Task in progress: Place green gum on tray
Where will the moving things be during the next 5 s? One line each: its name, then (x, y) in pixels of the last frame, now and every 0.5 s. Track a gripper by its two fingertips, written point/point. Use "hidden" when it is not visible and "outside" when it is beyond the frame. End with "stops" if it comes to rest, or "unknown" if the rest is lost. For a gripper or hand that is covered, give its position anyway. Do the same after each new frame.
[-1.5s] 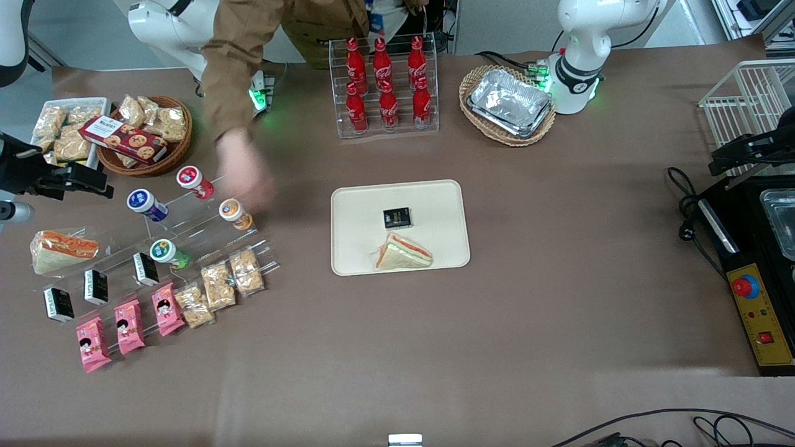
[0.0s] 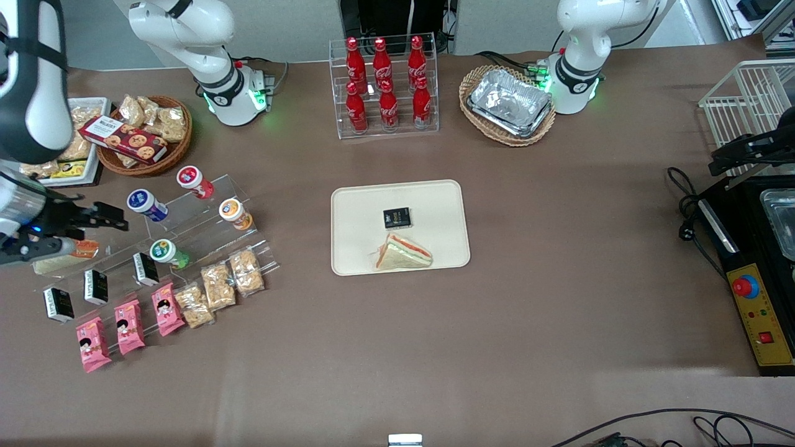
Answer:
green gum bottle: (169, 253) (169, 253) (169, 253) (168, 256) (149, 244) (178, 220) (254, 195) (319, 194) (341, 205) (349, 209) (350, 210)
gripper: (86, 235)/(126, 227) (118, 251)/(155, 243) (146, 253)/(180, 244) (159, 253)/(180, 247) (137, 245)/(160, 239) (105, 203)/(131, 196) (229, 173)/(256, 172) (314, 184)/(336, 184) (335, 195)/(354, 195) (337, 205)/(359, 207) (305, 214)/(337, 218)

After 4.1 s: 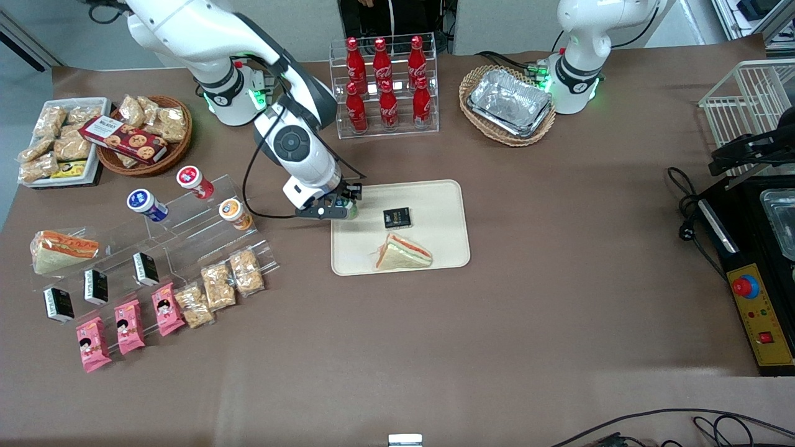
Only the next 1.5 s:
gripper: (337, 200)/(356, 201) (333, 206)/(361, 207) (283, 215)/(317, 218) (197, 217)/(235, 216)

